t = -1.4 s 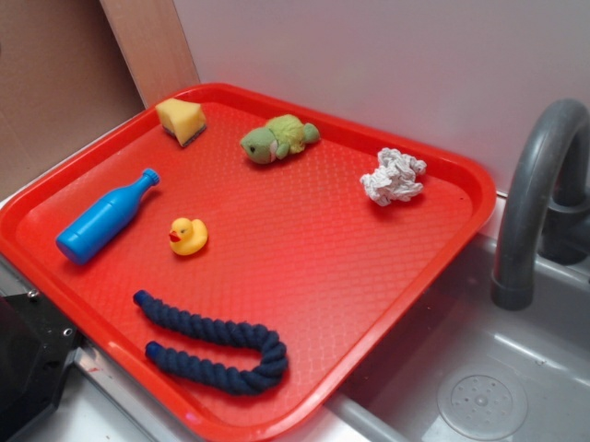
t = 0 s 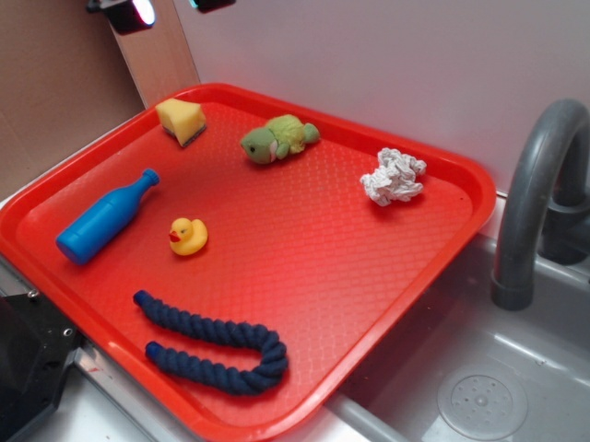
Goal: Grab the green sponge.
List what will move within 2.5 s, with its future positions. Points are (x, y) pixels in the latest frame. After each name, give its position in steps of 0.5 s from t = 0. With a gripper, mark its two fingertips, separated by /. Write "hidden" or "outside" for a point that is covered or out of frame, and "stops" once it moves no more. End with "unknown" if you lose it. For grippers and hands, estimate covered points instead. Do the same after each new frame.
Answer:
yellow and green sponge: (182, 122) (182, 122) (182, 122) (183, 118) (179, 116) (150, 89)
black robot gripper: (149, 26)/(199, 11) (144, 58)/(190, 43) (132, 90)/(174, 76) (159, 126)/(198, 112) (167, 126)/(195, 118) (138, 99)/(169, 98)

